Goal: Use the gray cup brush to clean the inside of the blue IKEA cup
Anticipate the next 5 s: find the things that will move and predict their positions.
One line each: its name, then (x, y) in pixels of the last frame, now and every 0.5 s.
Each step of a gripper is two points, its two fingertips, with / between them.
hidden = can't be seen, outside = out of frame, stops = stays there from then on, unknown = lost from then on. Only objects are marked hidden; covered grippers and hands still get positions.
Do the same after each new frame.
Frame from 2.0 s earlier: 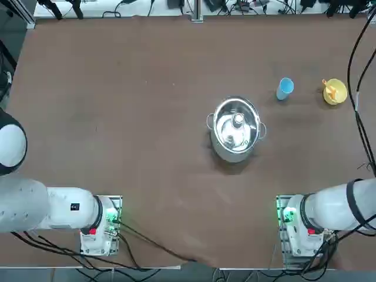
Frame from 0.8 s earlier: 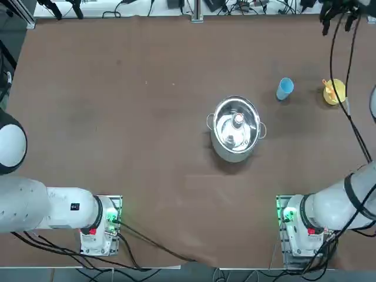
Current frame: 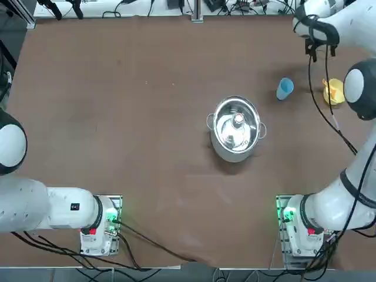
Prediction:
right gripper: (314, 62)/(334, 56) (310, 73)/(325, 69) (313, 78)/(326, 73) (316, 82)/(326, 76) (317, 83)/(326, 78) (318, 83)/(325, 79) (318, 83)/(325, 79) (320, 83)/(326, 80) stops

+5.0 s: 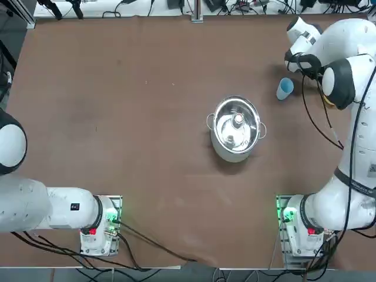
orange cup brush: hidden hidden hidden hidden hidden hidden (335, 63) (321, 55) (299, 55) (288, 66) (288, 78)
right gripper: (323, 83)/(326, 81) (323, 83)/(326, 81) (323, 83)/(326, 81) (323, 83)/(326, 81) (323, 80)/(326, 78) (326, 68)/(330, 66) (331, 54)/(336, 53) (321, 44)/(326, 44) (300, 44)/(305, 44) (290, 57)/(295, 57) (290, 70)/(295, 70)

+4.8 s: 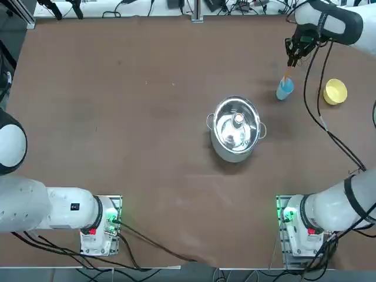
orange cup brush: (287, 75) (289, 82) (289, 82) (289, 83) (290, 83) (289, 84) (289, 85) (290, 85) (289, 81) (286, 82) (287, 84)
right gripper: (289, 66)/(294, 66) (291, 73)/(295, 74) (291, 74)/(295, 74) (291, 74)/(295, 75) (291, 75)/(295, 76) (290, 76)/(295, 77) (290, 78)/(295, 78) (290, 77)/(295, 77) (289, 72)/(294, 72) (286, 73)/(291, 73) (287, 75)/(291, 76)

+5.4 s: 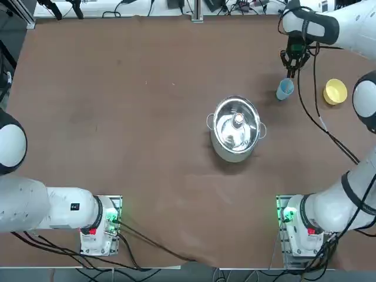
orange cup brush: (288, 86) (292, 83) (290, 81) (287, 82) (286, 85) (292, 84) (291, 81) (287, 82) (284, 84) (288, 84) (292, 77)
right gripper: (288, 78)/(293, 78) (293, 74)/(297, 75) (290, 71)/(294, 72) (287, 73)/(292, 73) (286, 75)/(290, 76) (292, 75)/(296, 75) (291, 72)/(296, 72) (287, 72)/(292, 73) (283, 74)/(288, 75) (288, 75)/(293, 75) (292, 67)/(297, 68)

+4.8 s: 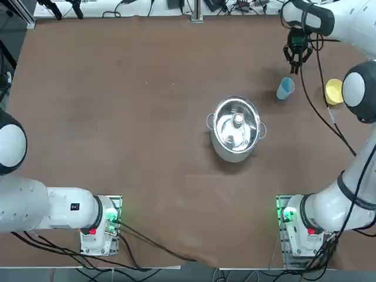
orange cup brush: (292, 83) (293, 71) (310, 61) (320, 71) (330, 80) (335, 86) (334, 88) (333, 89) (331, 89) stops
right gripper: (292, 73)/(297, 74) (293, 61)/(297, 61) (311, 49)/(316, 49) (320, 60)/(325, 60) (329, 70)/(334, 70) (334, 77)/(339, 77) (333, 81)/(339, 80) (333, 84)/(339, 83) (327, 82)/(338, 79) (320, 79)/(337, 73) (316, 71)/(334, 66)

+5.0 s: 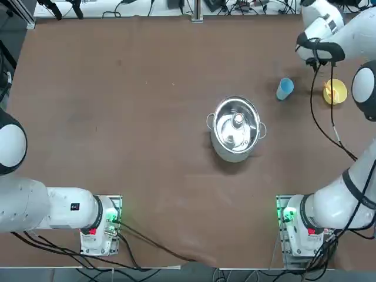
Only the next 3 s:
right gripper: (316, 71)/(334, 66) (316, 44)/(336, 41) (314, 24)/(336, 22) (320, 15)/(342, 14) (326, 13)/(349, 12) (331, 15)/(354, 16) (332, 18)/(355, 19)

